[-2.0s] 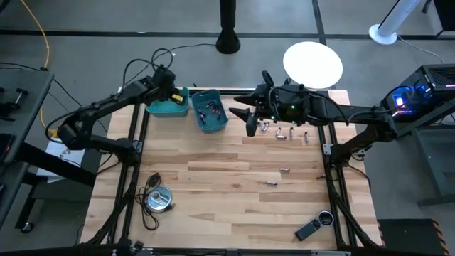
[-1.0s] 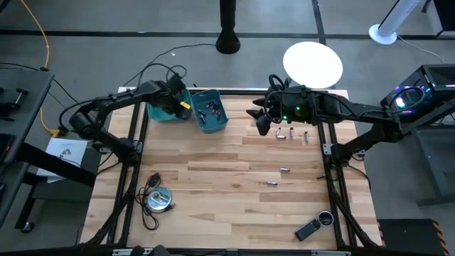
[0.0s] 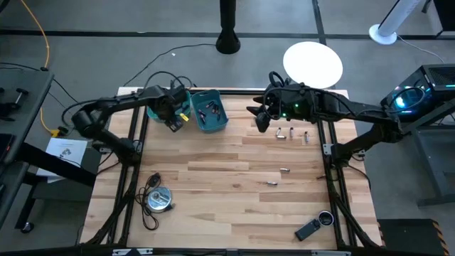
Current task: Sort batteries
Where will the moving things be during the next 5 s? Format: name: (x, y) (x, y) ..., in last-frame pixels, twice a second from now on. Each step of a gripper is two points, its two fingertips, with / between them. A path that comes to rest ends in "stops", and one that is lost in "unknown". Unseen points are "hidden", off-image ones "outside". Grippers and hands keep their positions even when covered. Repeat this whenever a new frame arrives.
green plastic bin: (168, 106) (181, 91) (193, 77) (205, 77) (212, 78) (198, 81) (154, 107) (163, 116) (168, 119) stops
robot's left gripper: (165, 117)/(169, 121) (165, 120)/(165, 120) (193, 89)/(193, 89) (227, 81)/(227, 81) (213, 86)/(213, 86) (200, 92)/(200, 92) (166, 114)/(166, 114) (173, 115)/(174, 115) (173, 112)/(178, 112) (180, 91)/(184, 92) (186, 84)/(190, 85)
robot's right gripper: (248, 108)/(254, 100) (248, 108)/(254, 100) (248, 108)/(254, 100) (251, 106)/(257, 98) (254, 104)/(259, 96) (255, 103)/(260, 96) (255, 102)/(261, 95) (255, 102)/(261, 95) (253, 98)/(259, 92) (229, 89)/(234, 86) (230, 86)/(235, 83)

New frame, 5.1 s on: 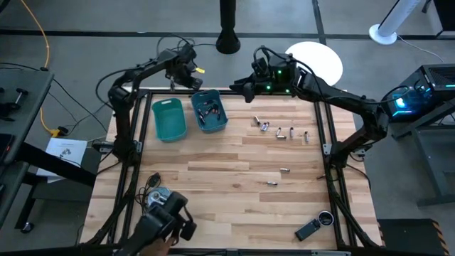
robot's left gripper: (186, 87)/(190, 88) (190, 94)/(193, 96) (189, 99)/(192, 102) (190, 92)/(193, 96) (191, 100)/(193, 104) (191, 104)/(191, 104) (198, 98)/(198, 98) (218, 123)/(219, 126) (206, 89)/(209, 95) (190, 79)/(194, 84) (181, 62)/(184, 69)
robot's right gripper: (231, 87)/(235, 83) (237, 74)/(242, 71) (240, 68)/(245, 66) (240, 68)/(245, 66) (240, 68)/(245, 66) (240, 68)/(245, 66) (241, 69)/(246, 66) (252, 90)/(257, 87) (255, 112)/(262, 108) (254, 122)/(260, 117) (252, 116)/(253, 115)

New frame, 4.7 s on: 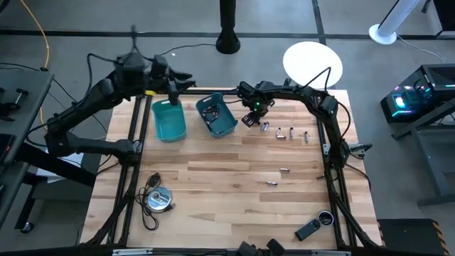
green plastic bin: (169, 119) (169, 119) (169, 119) (169, 119) (170, 119) (170, 119) (170, 119) (177, 118) (210, 124) (218, 126) (221, 126)
blue bin with batteries: (217, 114) (217, 114) (217, 114) (217, 114) (217, 114) (217, 114) (217, 114) (217, 114) (240, 115) (248, 115) (251, 115)
small silver battery: (257, 121) hidden (194, 117) (178, 121) (172, 131) (172, 133) (172, 132) (184, 129) (202, 137) (210, 139) (213, 140)
small silver battery: (265, 127) (265, 127) (265, 127) (265, 127) (265, 127) (265, 127) (265, 127) (265, 127) (265, 127) (271, 128) (276, 129)
robot's left gripper: (191, 76)/(194, 81) (175, 56)/(178, 63) (173, 55)/(177, 61) (173, 55)/(177, 61) (173, 56)/(177, 62) (172, 77)/(177, 82) (174, 123)/(174, 123) (190, 118)/(190, 118) (222, 122)/(222, 122) (229, 121)/(229, 121) (216, 92)/(216, 92)
robot's right gripper: (255, 124)/(258, 121) (233, 106)/(233, 106) (194, 113)/(194, 112) (175, 116)/(175, 116) (174, 119)/(177, 117) (204, 83)/(208, 80) (247, 61)/(247, 61) (276, 60)/(276, 60) (305, 74)/(305, 74) (292, 118)/(292, 118) (290, 134)/(293, 134)

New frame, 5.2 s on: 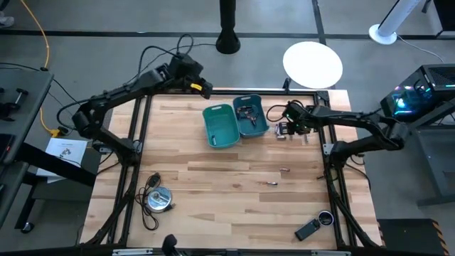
small silver battery: (282, 137) (282, 137) (282, 137) (282, 137) (282, 137) (282, 137) hidden hidden hidden hidden (220, 116)
small silver battery: (291, 132) (291, 132) hidden hidden hidden (215, 138) stops
robot's left gripper: (211, 85)/(211, 85) (208, 82)/(208, 82) (189, 61)/(189, 61) (190, 66)/(190, 66) stops
robot's right gripper: (290, 131)/(296, 131) (290, 133)/(292, 133) (247, 98)/(247, 97) (231, 110)/(235, 108) (285, 132)/(291, 131) (285, 141)/(288, 136) (282, 143)/(283, 138) (281, 149)/(281, 149) (239, 125)/(239, 124) (252, 127)/(255, 122) (297, 139)/(304, 139)

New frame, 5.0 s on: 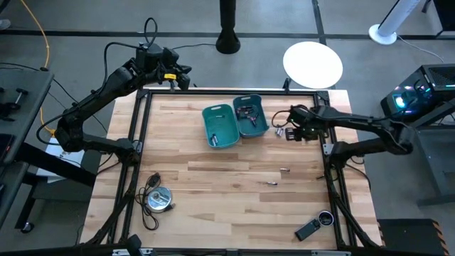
small silver battery: hidden (306, 137) hidden hidden hidden (229, 137) (228, 137) (229, 137) stops
small silver battery: (285, 170) (285, 170) (285, 170) (285, 170) hidden hidden hidden hidden hidden (215, 140) (215, 140)
robot's right gripper: (297, 139)/(304, 139) (302, 138)/(308, 138) (282, 115)/(283, 115) (233, 116)/(234, 116) (239, 125)/(243, 121) (280, 167)/(282, 161) (287, 172)/(288, 168) (244, 131)/(244, 131) (234, 130)/(235, 123) (270, 175)/(271, 169) (271, 189)/(272, 182)

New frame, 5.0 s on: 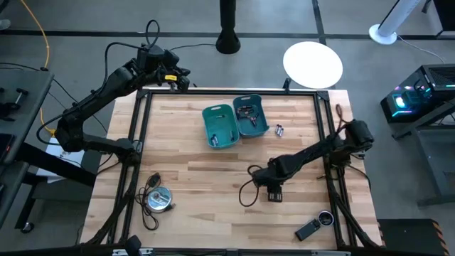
small silver battery: (281, 132) (281, 132) (281, 132) (281, 132) (281, 133) (283, 136) (284, 141) hidden hidden hidden hidden
robot's right gripper: (271, 189)/(272, 182) (264, 164)/(264, 163) (230, 137)/(230, 133) (270, 128)/(275, 123) (282, 129)/(288, 130) (279, 132)/(286, 133) (284, 134)/(290, 134) (286, 147)/(289, 142) (284, 144)/(284, 138) (285, 145)/(285, 144) (255, 119)/(256, 118)

